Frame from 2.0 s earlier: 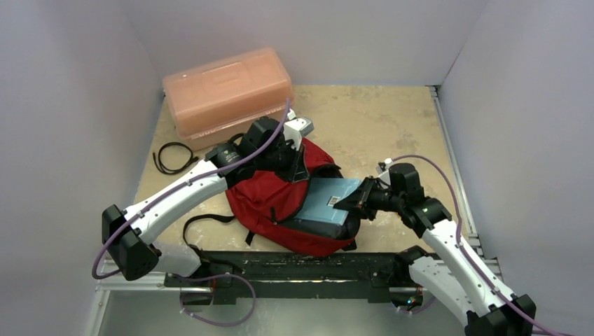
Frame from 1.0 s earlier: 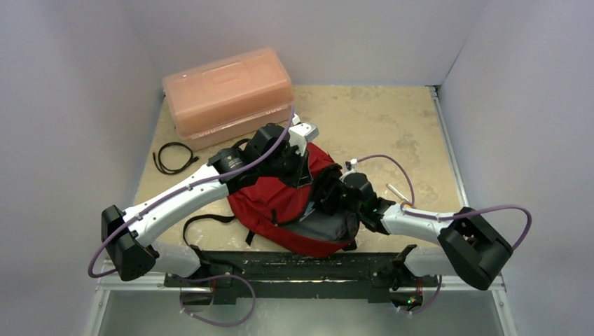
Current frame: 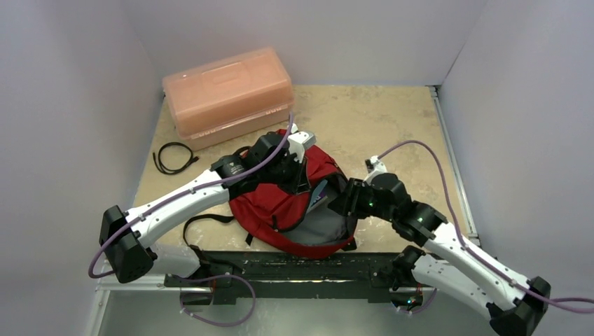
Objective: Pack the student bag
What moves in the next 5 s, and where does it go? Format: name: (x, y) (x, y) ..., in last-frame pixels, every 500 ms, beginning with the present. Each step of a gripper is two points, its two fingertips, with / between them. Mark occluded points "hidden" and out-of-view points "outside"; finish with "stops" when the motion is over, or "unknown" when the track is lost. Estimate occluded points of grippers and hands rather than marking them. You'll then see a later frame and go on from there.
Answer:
robot's left gripper: (310, 187)/(310, 187) (308, 201)/(308, 201) (286, 197)/(301, 204) (229, 196)/(247, 193) (221, 206)/(240, 197) (221, 209)/(237, 198) (221, 209)/(236, 201) (226, 213)/(241, 205) (224, 211)/(238, 205) (231, 216)/(250, 210) (246, 218)/(266, 208)
robot's right gripper: (329, 205)/(338, 206) (357, 158)/(370, 163) (320, 179)/(335, 172) (280, 224)/(293, 218) (276, 231)/(296, 235) (282, 225)/(293, 230) (281, 230)/(297, 232) (279, 236)/(297, 246) (279, 232)/(282, 236) (281, 221)/(281, 221) (284, 221)/(284, 221)

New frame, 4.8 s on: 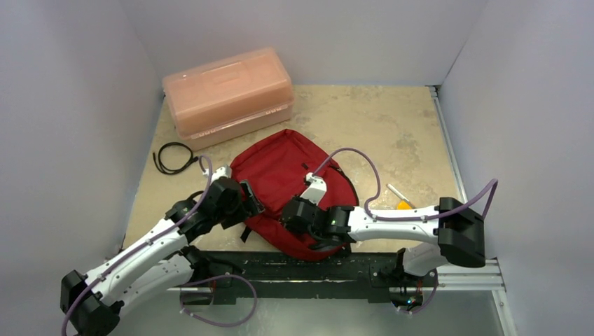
robot's left gripper: (242, 217)/(262, 208) (257, 214)/(265, 210) (254, 211)/(254, 211) (262, 215)/(262, 215) (263, 215)/(263, 215) (264, 215)/(264, 215) (256, 214)/(256, 214) (251, 211)/(253, 211) (297, 216)/(307, 234) (318, 213)/(322, 221) (301, 220)/(301, 220)
robot's right gripper: (284, 217)/(284, 217) (291, 223)/(291, 223) (310, 221)/(310, 221) (278, 224)/(294, 224) (282, 223)/(293, 223) (295, 221)/(295, 221) (319, 212)/(319, 212) (328, 207)/(328, 207) (321, 206)/(321, 206) (323, 205)/(323, 205) (339, 209)/(339, 209)

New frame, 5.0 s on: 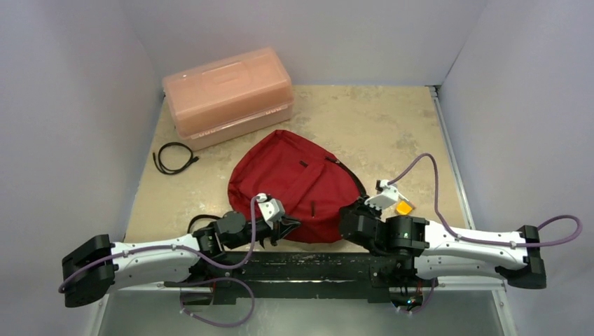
robot's left gripper: (300, 220)/(300, 220) (295, 231)/(295, 231) (292, 233)/(299, 243) (253, 227)/(263, 225) (252, 231)/(265, 228) (255, 235)/(269, 227) (273, 237)/(278, 233) (273, 237)/(278, 233) (273, 236)/(278, 232) (286, 226)/(296, 232) (300, 237)/(305, 245)
robot's right gripper: (342, 208)/(342, 208) (332, 205)/(337, 205) (287, 236)/(298, 232) (287, 251)/(297, 246) (282, 242)/(292, 237) (281, 257)/(281, 257) (285, 249)/(293, 243) (304, 251)/(321, 247) (310, 244)/(311, 244) (310, 231)/(310, 231) (309, 231)/(309, 231)

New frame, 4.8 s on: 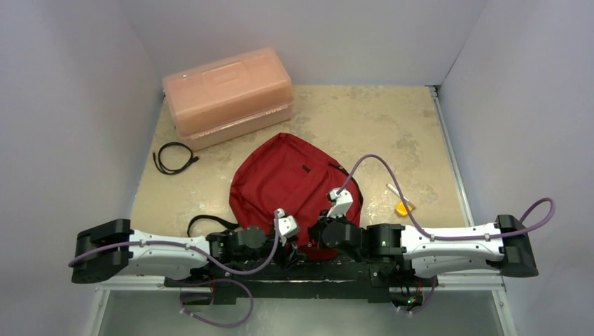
robot's left gripper: (298, 238)/(306, 253) (304, 242)/(304, 243) (297, 234)/(297, 234) (287, 232)/(287, 232) (278, 224)/(292, 239) (317, 205)/(331, 220) (321, 215)/(321, 215) (304, 222)/(304, 222) (303, 237)/(303, 237) (311, 235)/(317, 250) (325, 238)/(330, 250)
robot's right gripper: (309, 230)/(309, 230) (305, 236)/(305, 236) (333, 223)/(333, 223) (353, 207)/(353, 207) (349, 194)/(349, 194) (344, 192)/(344, 192) (348, 195)/(348, 195) (360, 182)/(360, 182) (357, 160)/(357, 160) (341, 160)/(341, 160) (343, 198)/(345, 198)

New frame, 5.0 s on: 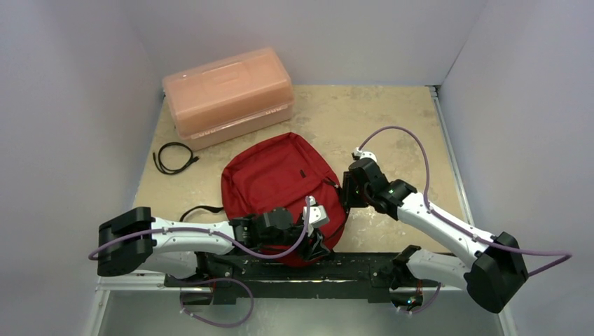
red backpack: (284, 198) (284, 198) (284, 198) (284, 198) (284, 198) (284, 198) (284, 198) (284, 198) (296, 186) (301, 184) (301, 184)
robot's left gripper: (325, 238)/(330, 250) (326, 240)/(330, 250) (326, 242)/(330, 251) (326, 243)/(330, 252) (327, 243)/(330, 252) (328, 245)/(329, 249) (330, 246)/(330, 246) (334, 246)/(334, 246) (314, 199)/(326, 213) (264, 196)/(281, 197) (266, 200)/(282, 198)
robot's right gripper: (341, 199)/(347, 199) (340, 199)/(347, 199) (344, 201)/(348, 201) (345, 205)/(348, 205) (344, 209)/(346, 209) (351, 203)/(351, 203) (342, 181)/(342, 181) (334, 167)/(334, 167) (339, 135)/(339, 135) (321, 132)/(341, 130) (290, 145)/(298, 137)

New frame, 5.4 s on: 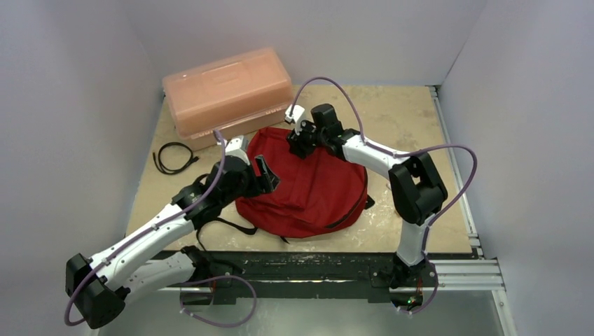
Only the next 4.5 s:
robot's left gripper: (260, 182)/(278, 179) (257, 167)/(273, 162) (268, 152)/(277, 145) (286, 139)/(291, 135) (291, 140)/(291, 140) (287, 137)/(288, 137) (276, 134)/(286, 131) (262, 147)/(275, 149) (262, 155)/(274, 158) (264, 158)/(276, 162)
robot's right gripper: (290, 150)/(297, 140) (295, 151)/(298, 147) (297, 147)/(297, 147) (292, 161)/(292, 161) (288, 183)/(288, 183) (290, 222)/(291, 222) (306, 176)/(328, 169) (393, 173)/(411, 193) (395, 192)/(413, 211) (398, 198)/(411, 211)

